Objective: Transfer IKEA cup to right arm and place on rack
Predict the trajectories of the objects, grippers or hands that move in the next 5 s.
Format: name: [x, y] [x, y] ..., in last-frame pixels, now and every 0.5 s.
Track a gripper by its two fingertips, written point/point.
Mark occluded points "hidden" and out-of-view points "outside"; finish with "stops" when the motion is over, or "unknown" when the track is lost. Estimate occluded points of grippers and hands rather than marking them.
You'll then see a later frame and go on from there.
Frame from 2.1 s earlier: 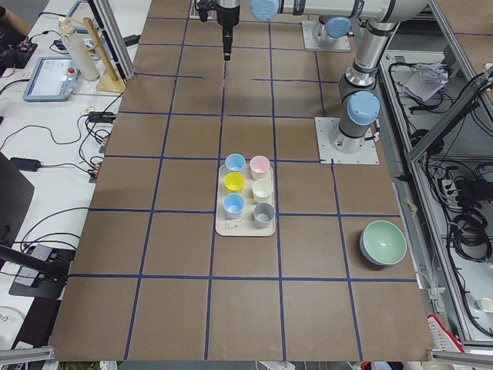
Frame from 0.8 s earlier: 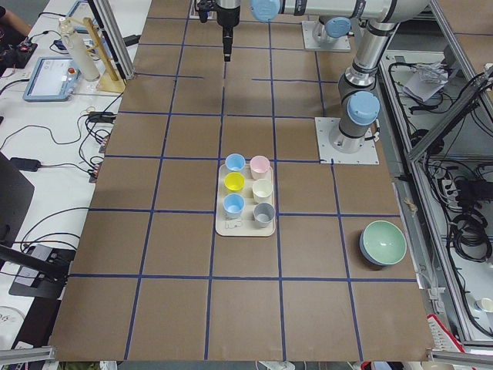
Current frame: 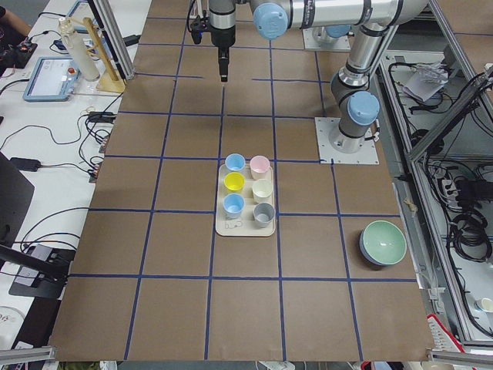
robot's left gripper: [225, 87]/[225, 70] [226, 133]/[231, 113] [221, 194]/[232, 175] [221, 219]/[233, 199] [223, 224]/[234, 204] [225, 221]/[230, 211] [227, 215]/[228, 214] [220, 203]/[220, 202] [220, 158]/[221, 157] [232, 102]/[232, 101] [238, 60]/[238, 59]
robot's right gripper: outside outside outside outside outside [238, 1]/[239, 1] [235, 1]/[236, 8] outside/[233, 2] outside/[235, 2] outside/[235, 2] outside/[234, 8]

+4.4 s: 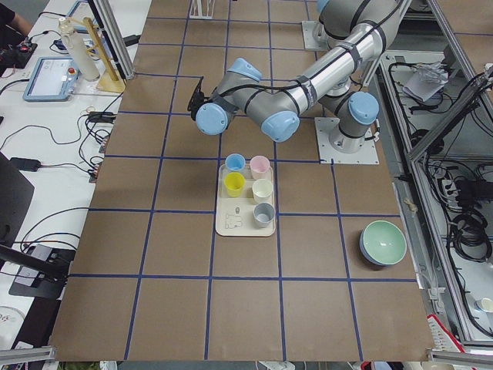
light blue cup: hidden hidden [229, 22] [227, 15] [224, 7] [225, 7] [225, 6] [224, 7] [223, 6] [219, 3] [216, 2]
robot's left gripper: [231, 111]/[231, 110] [238, 65]/[238, 64] [232, 37]/[232, 36] [226, 17]/[225, 16] [225, 14]/[225, 13] [226, 13]/[226, 12] [226, 14]/[226, 13] [226, 14]/[226, 14] [226, 15]/[226, 14] [227, 17]/[226, 11] [228, 22]/[224, 2]
robot's right gripper: outside/[235, 2] outside/[234, 7] outside/[235, 11] outside/[236, 10] outside/[235, 10] outside/[232, 11] outside/[231, 9] outside/[229, 11] outside/[228, 11] outside/[227, 10] outside

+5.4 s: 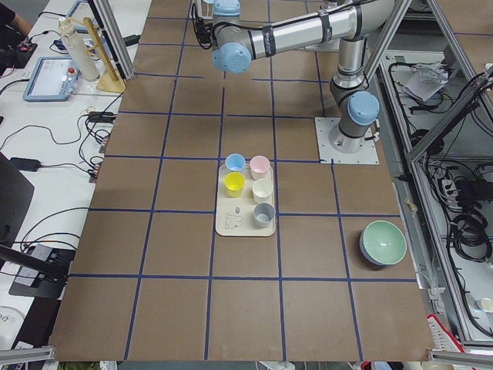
robot's left gripper: [227, 16]/outside [232, 20]/outside [239, 41]/[238, 16] [241, 51]/[241, 30] [234, 59]/[232, 42] [232, 60]/[232, 44] [235, 58]/[235, 43] stops

